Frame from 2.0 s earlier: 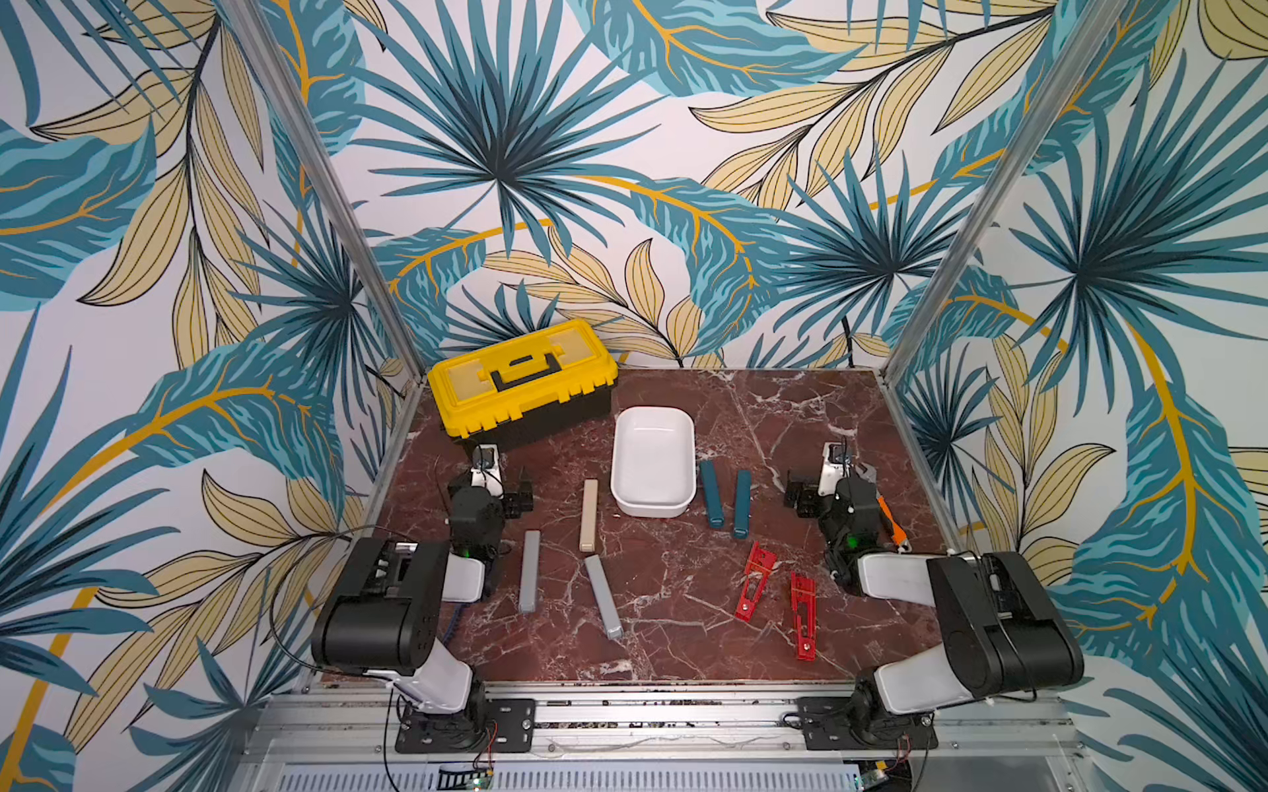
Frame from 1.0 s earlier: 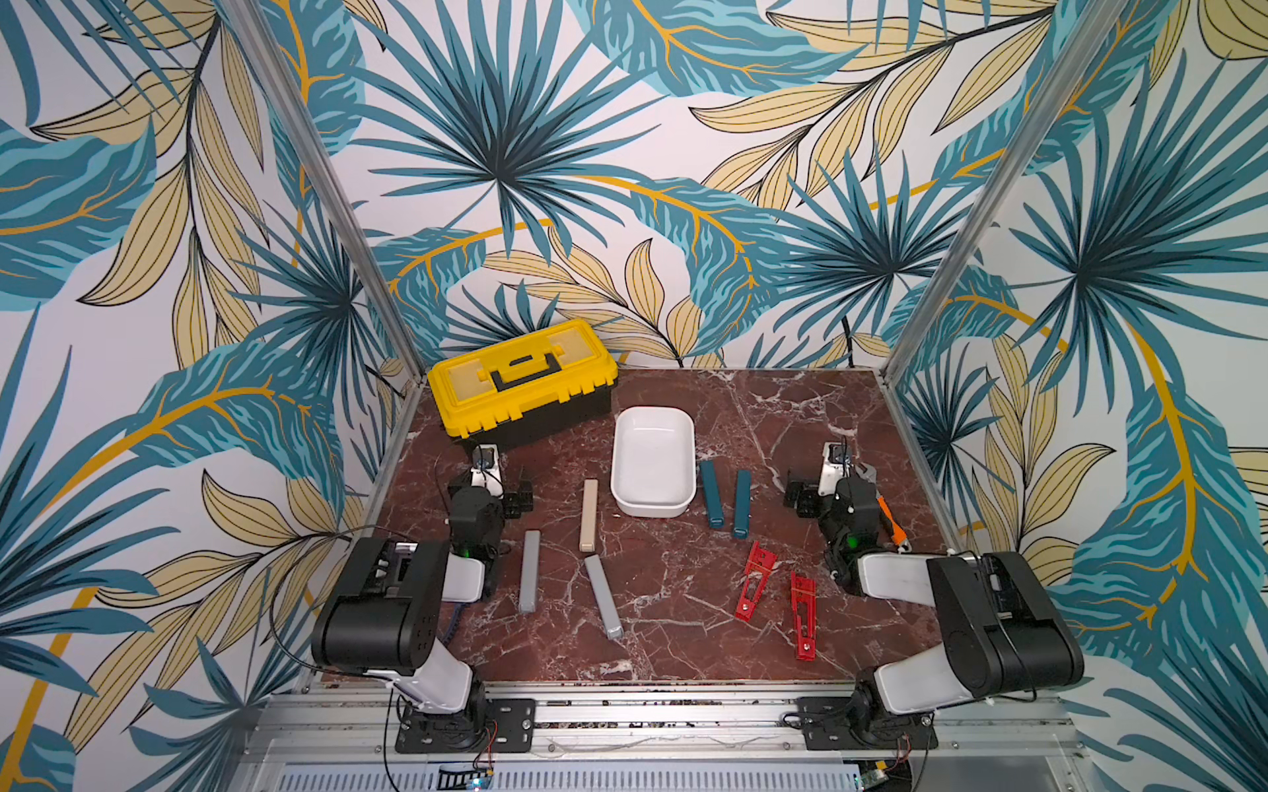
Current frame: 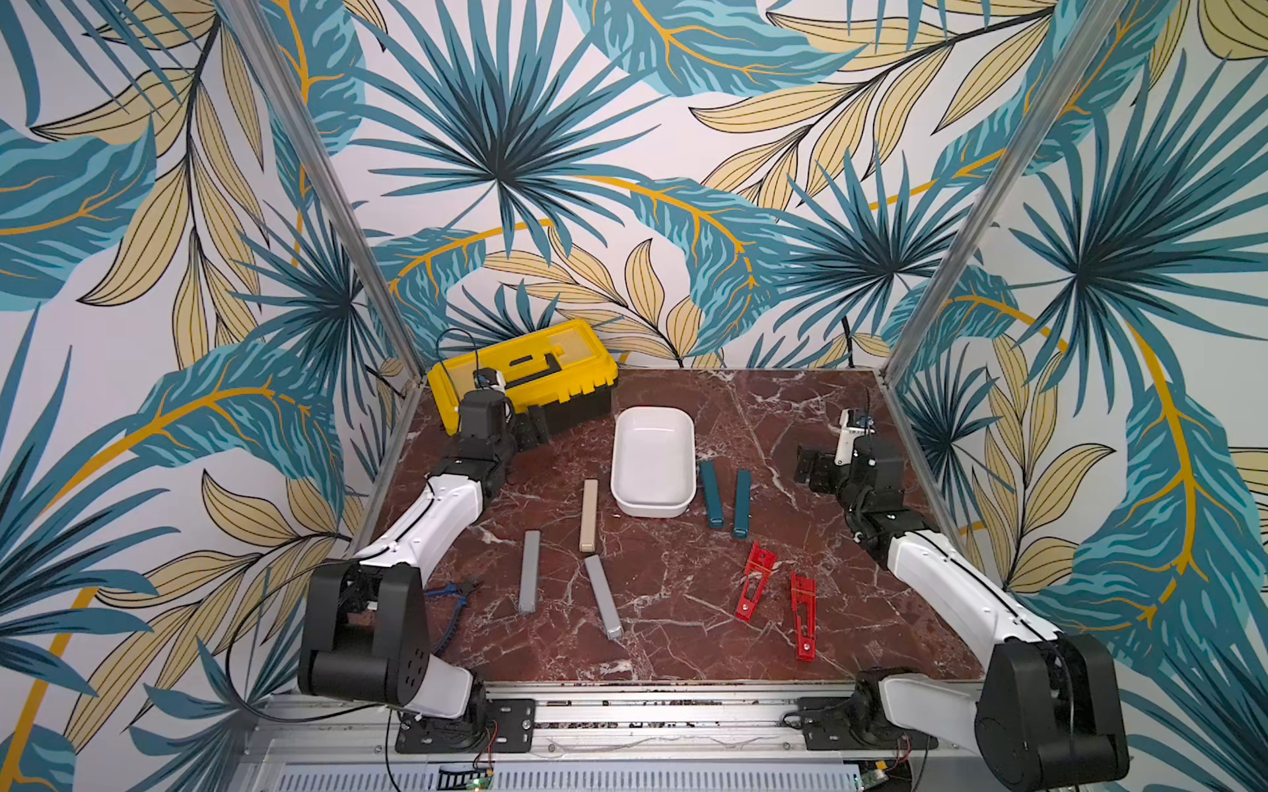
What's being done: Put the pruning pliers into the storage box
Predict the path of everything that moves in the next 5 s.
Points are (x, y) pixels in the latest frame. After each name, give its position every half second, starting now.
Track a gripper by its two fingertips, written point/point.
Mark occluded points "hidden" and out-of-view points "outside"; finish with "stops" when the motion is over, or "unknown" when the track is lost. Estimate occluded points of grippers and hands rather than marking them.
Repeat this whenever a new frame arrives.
teal pruning pliers: (741, 503) (741, 503) (741, 503) (741, 503) (741, 503) (742, 503) (743, 503) (744, 503) (746, 496) (741, 474) (731, 463)
left gripper: (549, 438)/(543, 412) (592, 444)/(588, 416) (612, 451)/(608, 424) (615, 452)/(611, 425) (617, 454)/(613, 427) (619, 456)/(615, 431) (620, 457)/(616, 436) stops
right gripper: (796, 479)/(798, 449) (757, 481)/(761, 451) (735, 487)/(741, 457) (731, 498)/(737, 469) (729, 504)/(736, 478) (730, 505)/(739, 484) (731, 507)/(743, 491) (732, 507)/(747, 495) (735, 500)/(750, 490) (731, 478)/(745, 468) (721, 467)/(735, 457)

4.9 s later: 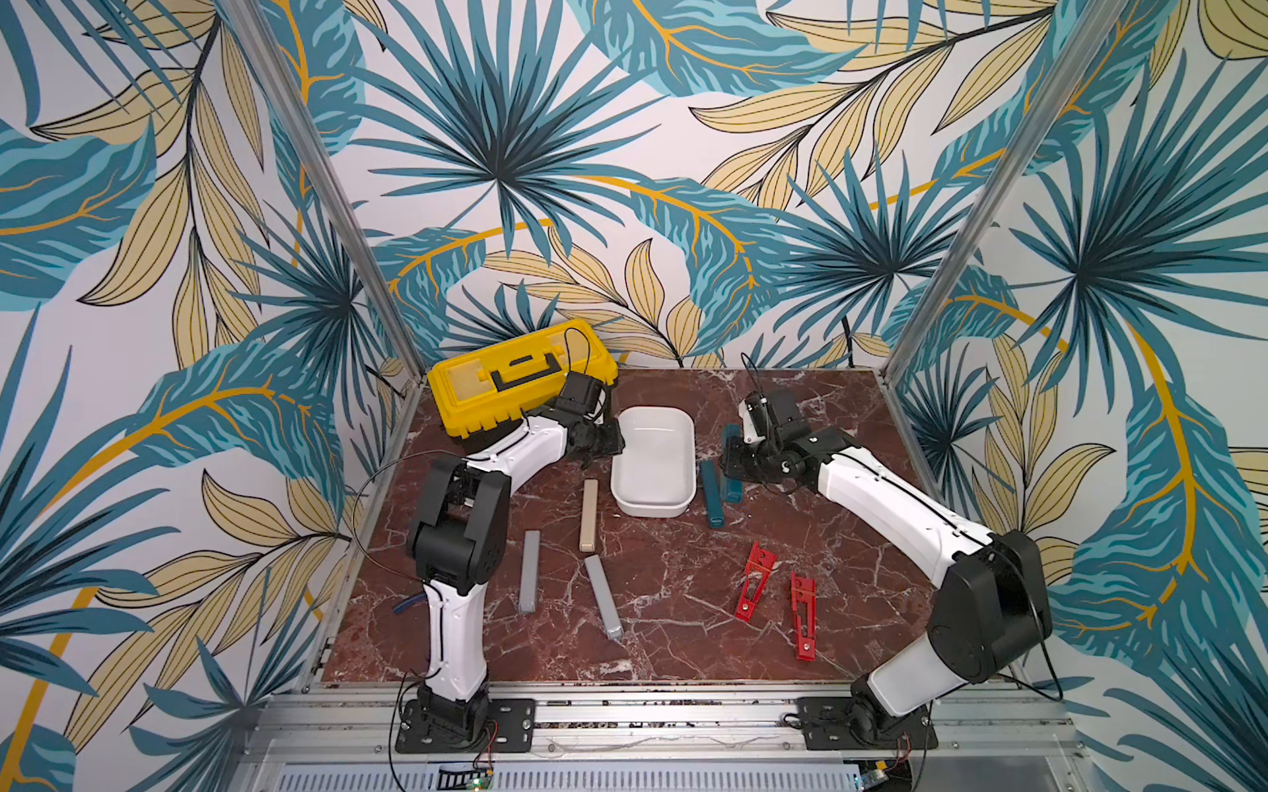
white storage box: (654, 461) (659, 461) (664, 469) (666, 483) stops
teal pruning pliers: (733, 463) (721, 461) (706, 464) (680, 485) (661, 488) (653, 486) (650, 489) stops
left gripper: (622, 451)/(620, 442) (631, 453)/(629, 444) (638, 464)/(636, 456) (639, 481)/(637, 473) stops
right gripper: (723, 467)/(737, 457) (711, 465)/(725, 455) (696, 468)/(710, 458) (670, 489)/(684, 479) (651, 492)/(665, 482) (643, 490)/(658, 480) stops

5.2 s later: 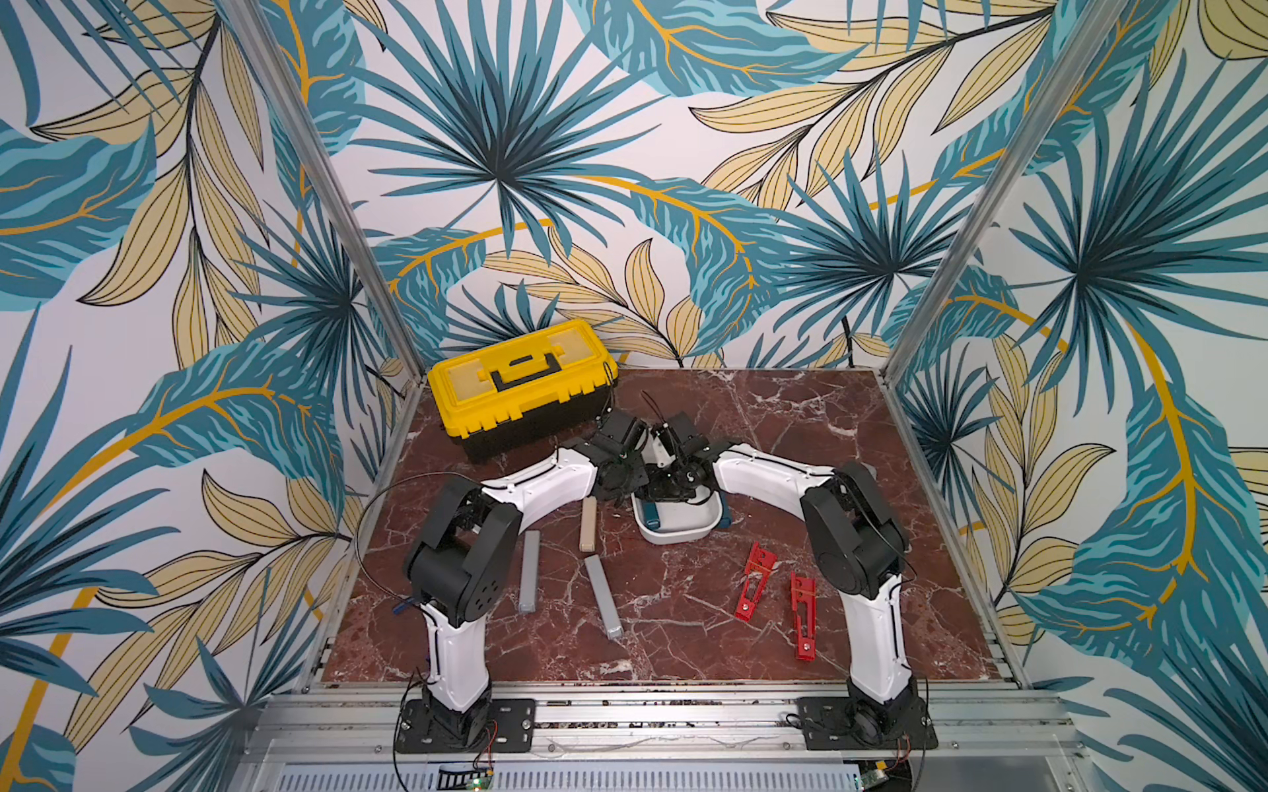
right gripper: (640, 497)/(654, 485) (645, 497)/(655, 480) (647, 495)/(655, 474) (650, 493)/(653, 469) (652, 491)/(652, 463) (656, 485)/(658, 457) (689, 473)/(691, 445) (715, 497)/(721, 471) stops

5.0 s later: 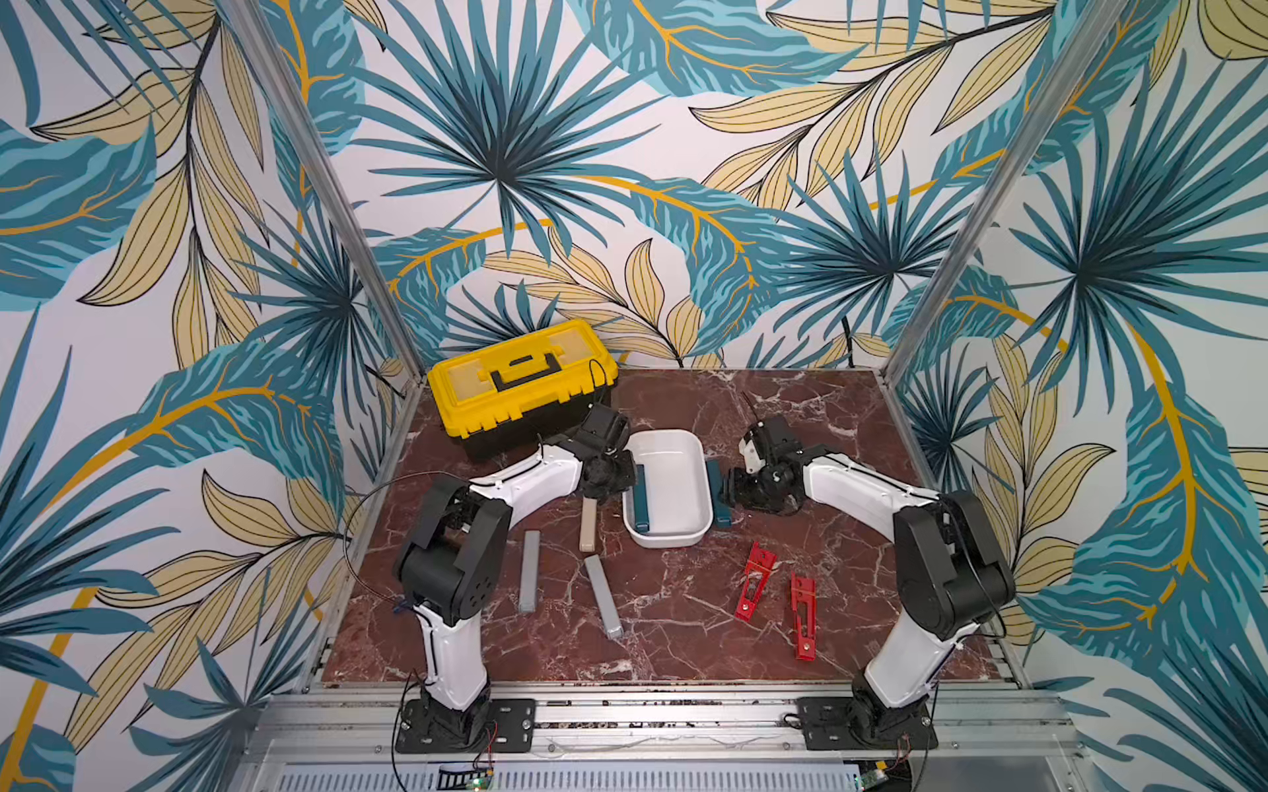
teal pruning pliers: (719, 495) (719, 495) (719, 494) (721, 490) (712, 481) (690, 468) (673, 476) (668, 483) (666, 485) (661, 490) (658, 495)
right gripper: (721, 499)/(727, 473) (716, 496)/(722, 472) (712, 496)/(721, 478) (712, 494)/(724, 482) (702, 485)/(716, 475) (680, 474)/(694, 464) (663, 480)/(677, 470) (658, 487)/(672, 477) (656, 489)/(670, 479) (651, 493)/(667, 484) (648, 499)/(664, 489)

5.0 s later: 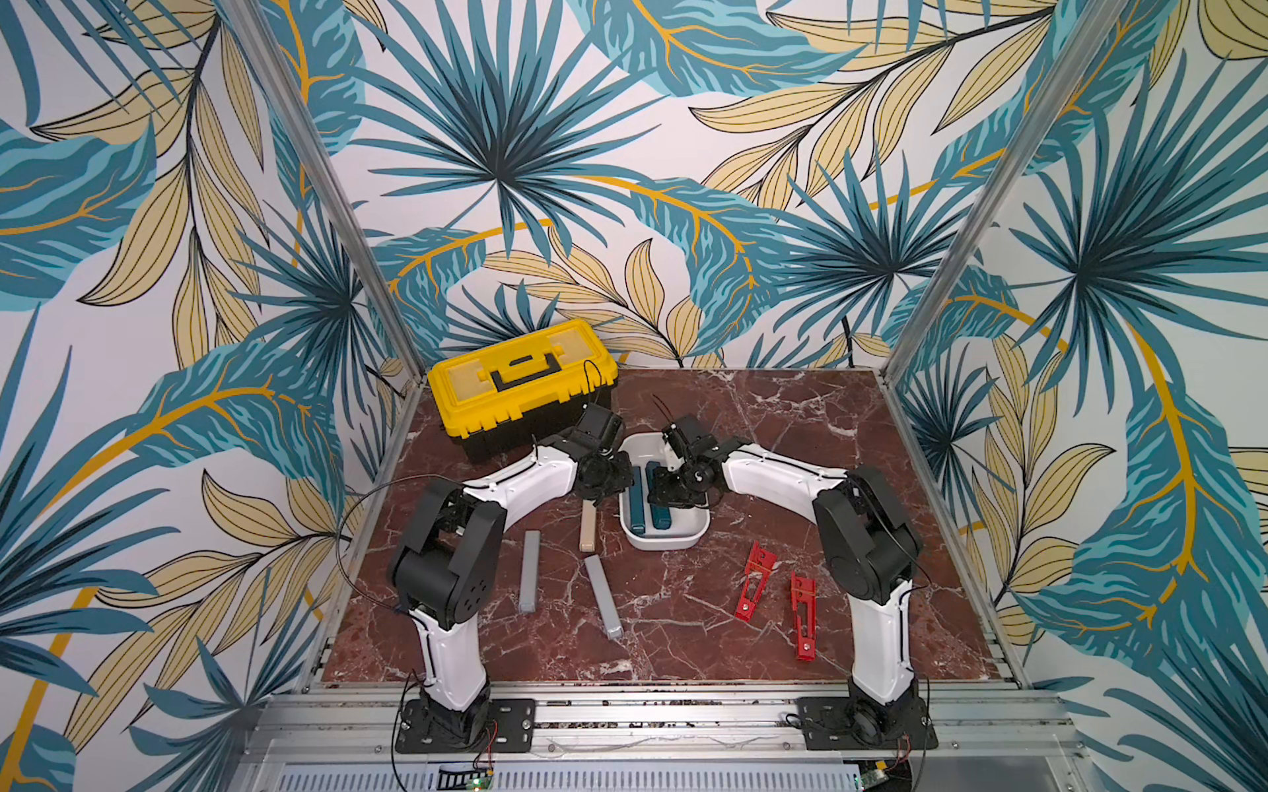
right gripper: (648, 499)/(664, 489) (648, 501)/(664, 491) (645, 501)/(663, 491) (644, 501)/(662, 491) (644, 500)/(660, 487) (644, 499)/(658, 483) (646, 501)/(657, 480) (651, 498)/(657, 472) (658, 489)/(661, 461) (658, 512)/(662, 484) (656, 542)/(662, 515)

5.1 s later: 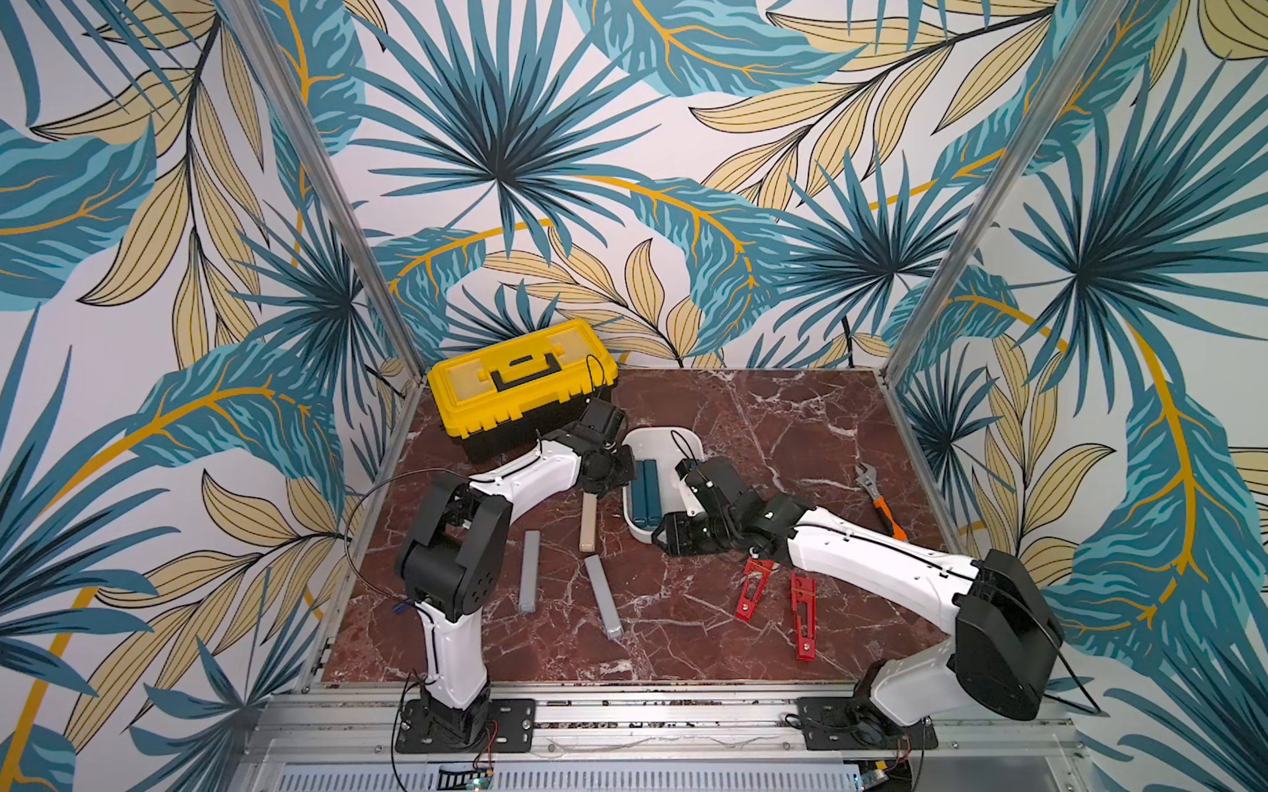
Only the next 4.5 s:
grey pruning pliers: (602, 596) (602, 596) (602, 596) (602, 596) (602, 596) (603, 596) (606, 595) (608, 594) (616, 592) (639, 583)
right gripper: (656, 546)/(662, 519) (638, 570)/(640, 543) (622, 592)/(620, 564) (609, 608)/(604, 580) (602, 611)/(597, 585) (601, 609)/(597, 587) (603, 606)/(603, 590) (604, 604)/(608, 590) (612, 602)/(616, 588) (634, 592)/(639, 579)

